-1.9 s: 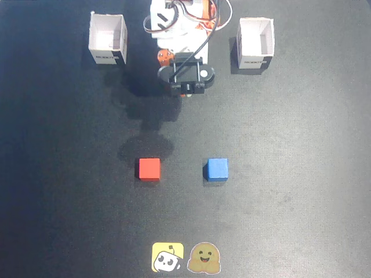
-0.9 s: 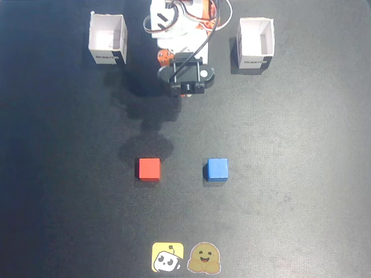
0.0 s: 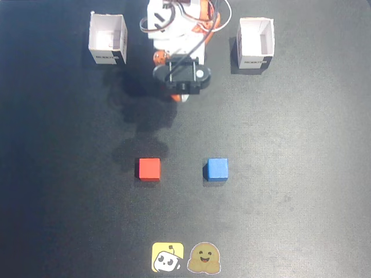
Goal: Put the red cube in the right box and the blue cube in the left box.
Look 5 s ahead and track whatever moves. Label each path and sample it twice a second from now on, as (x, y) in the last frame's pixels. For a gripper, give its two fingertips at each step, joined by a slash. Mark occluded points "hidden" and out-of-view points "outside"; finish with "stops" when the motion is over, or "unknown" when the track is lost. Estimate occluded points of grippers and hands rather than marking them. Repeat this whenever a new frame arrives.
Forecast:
red cube: (150, 169) (150, 169) (150, 169) (150, 169) (150, 169) (150, 169) (150, 169) (150, 169) (151, 168) (143, 156) (117, 130)
gripper: (181, 100)/(181, 100) (170, 123)/(170, 123) (162, 149)/(148, 149) (160, 159)/(139, 159) (160, 171)/(136, 171) (165, 173)/(141, 174) (165, 172)/(141, 173) (165, 170)/(143, 171) (162, 170)/(145, 171) (156, 159)/(139, 159) (134, 137)/(116, 135)

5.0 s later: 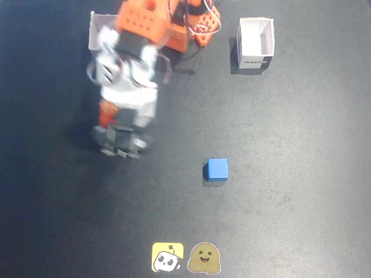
red cube: (117, 130) (74, 94) (61, 91) (66, 63) (67, 44) (84, 33) (93, 27) (96, 22) hidden hidden hidden
gripper: (134, 137)/(116, 135) (84, 111)/(68, 102) (71, 96)/(57, 85) (76, 70)/(63, 57) (79, 54)/(70, 39) (95, 44)/(88, 29) (107, 38)/(102, 22) (107, 34)/(101, 18) (105, 36)/(99, 18) (92, 50)/(86, 40) (104, 83)/(95, 74)

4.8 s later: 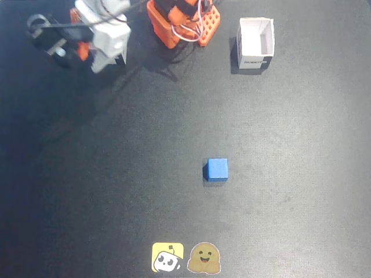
gripper: (95, 72)/(86, 63) (123, 96)/(112, 89) (159, 109)/(146, 105) (188, 109)/(176, 109) (203, 113)/(194, 114) (204, 112)/(197, 113) (201, 101)/(193, 101) (198, 94)/(192, 95) (202, 107)/(196, 108) (218, 134)/(211, 135) (222, 152)/(211, 153)

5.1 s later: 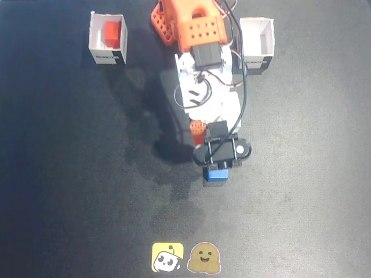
blue cube: (217, 170) (217, 170) (218, 170) (219, 170) (221, 169) (203, 148) (205, 129) (240, 113) (251, 100) (254, 80) (266, 61)
gripper: (223, 154)/(210, 156) (231, 166)/(214, 168) (232, 169)/(209, 171) (232, 177)/(211, 179) (231, 175)/(214, 177) (213, 158)/(196, 159) (212, 143)/(195, 143) (247, 128)/(229, 131) (263, 110)/(245, 114) (267, 87)/(249, 91) (284, 68)/(267, 76)

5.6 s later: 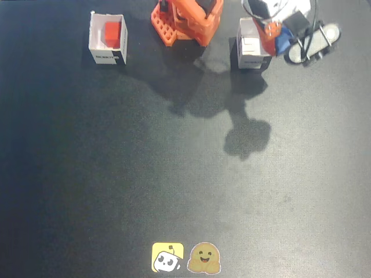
blue cube: (284, 41) (273, 31) (269, 25) (263, 29) (257, 36) (251, 42) (253, 45) (255, 47) (255, 47) (255, 47) hidden
gripper: (293, 43)/(277, 51) (281, 33)/(266, 43) (278, 27)/(263, 37) (278, 28)/(264, 38) (279, 28)/(264, 39) (280, 27)/(265, 39) (278, 28)/(273, 32) (279, 40)/(277, 41) (288, 49)/(285, 51) (283, 66)/(280, 68) (268, 85)/(265, 86)

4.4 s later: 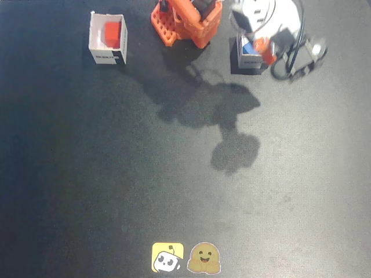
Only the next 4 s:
gripper: (285, 62)/(282, 63) (275, 82)/(272, 83) (239, 96)/(236, 96) (214, 104)/(213, 104) (197, 106)/(197, 106) (195, 103)/(195, 103) (194, 97)/(194, 97) (192, 103)/(192, 103) (189, 96)/(189, 96)

